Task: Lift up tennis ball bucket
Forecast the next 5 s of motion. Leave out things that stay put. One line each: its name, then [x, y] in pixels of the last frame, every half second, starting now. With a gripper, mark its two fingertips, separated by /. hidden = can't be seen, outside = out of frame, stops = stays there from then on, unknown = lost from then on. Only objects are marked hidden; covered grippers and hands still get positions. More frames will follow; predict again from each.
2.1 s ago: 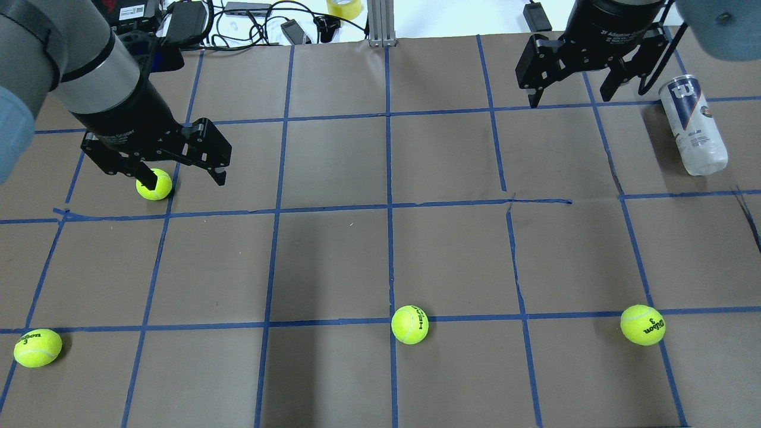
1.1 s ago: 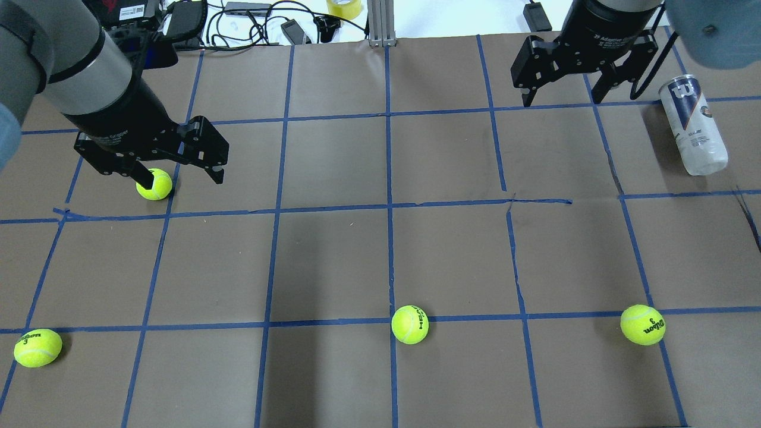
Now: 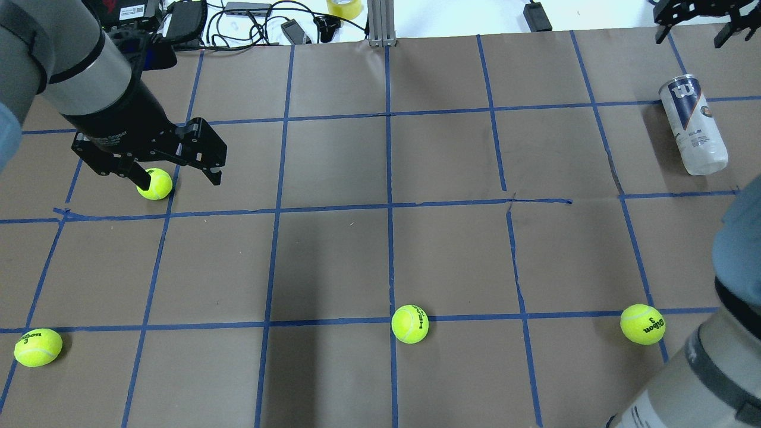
clear tennis ball can: [693, 125] [693, 125] [693, 125] [693, 125] [693, 125] [693, 125] [688, 116] [668, 101] [583, 107] [497, 122] [413, 139]
robot's left gripper: [151, 185]/[216, 180] [151, 186]/[215, 181] [151, 186]/[216, 181] [151, 185]/[215, 180] [150, 185]/[215, 180] [150, 184]/[214, 179] [148, 180]/[213, 175] [142, 180]/[207, 174] [97, 167]/[161, 164] [49, 166]/[111, 163] [33, 169]/[96, 167]
robot's right gripper: [667, 42]/[720, 45] [680, 72]/[723, 73] [671, 84]/[712, 85] [664, 91]/[703, 92] [659, 91]/[697, 92] [660, 89]/[695, 90] [666, 80]/[700, 80] [616, 69]/[648, 61] [509, 86]/[536, 69] [412, 125]/[430, 98] [335, 161]/[338, 129]

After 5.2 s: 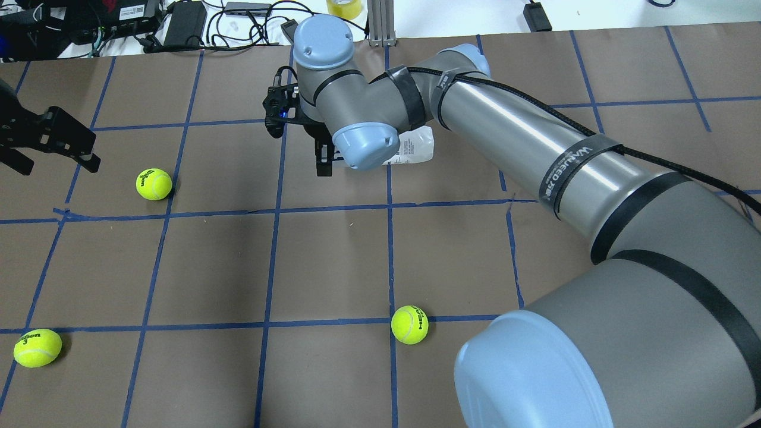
clear tennis ball can: [378, 146] [368, 159] [366, 166] [358, 182] stops
robot's left gripper: [33, 170]/[95, 167] [30, 173]/[92, 169] [30, 173]/[92, 170] [29, 172]/[91, 169] [27, 173]/[89, 171] [55, 169]/[113, 164] [164, 149]/[208, 143] [243, 160]/[277, 151] [277, 179]/[306, 168] [299, 191]/[327, 181] [308, 192]/[334, 180]
robot's right gripper: [321, 173]/[321, 141] [319, 185]/[318, 154] [318, 190]/[318, 160] [310, 201]/[313, 165] [315, 181]/[320, 143] [380, 128]/[399, 91] [486, 88]/[521, 56] [507, 72]/[567, 57] [528, 90]/[598, 86] [539, 108]/[611, 108] [539, 106]/[610, 105]

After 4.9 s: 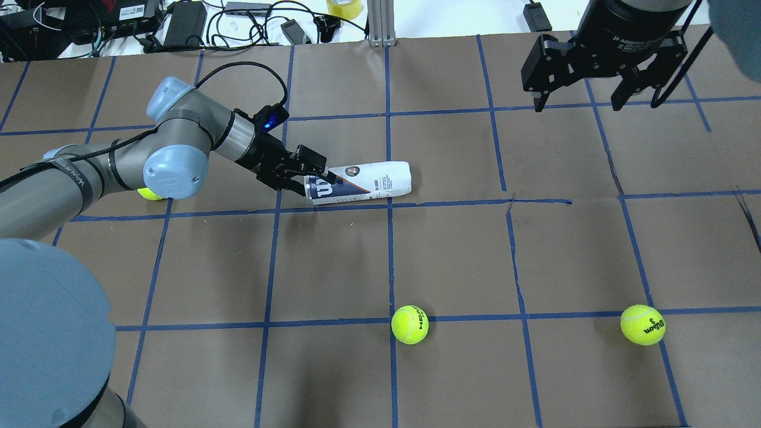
clear tennis ball can: [358, 183] [359, 182] [353, 175] [343, 157] [304, 128] [296, 121] [305, 127] stops
robot's left gripper: [306, 192]/[333, 181] [317, 192]/[337, 182] [323, 174]/[330, 170] [313, 131]/[316, 129] [293, 110]/[295, 110] [304, 119]/[306, 119] [310, 133]/[314, 134] [297, 121]/[331, 137] [276, 99]/[323, 112] [215, 94]/[270, 97] [170, 137]/[228, 137]

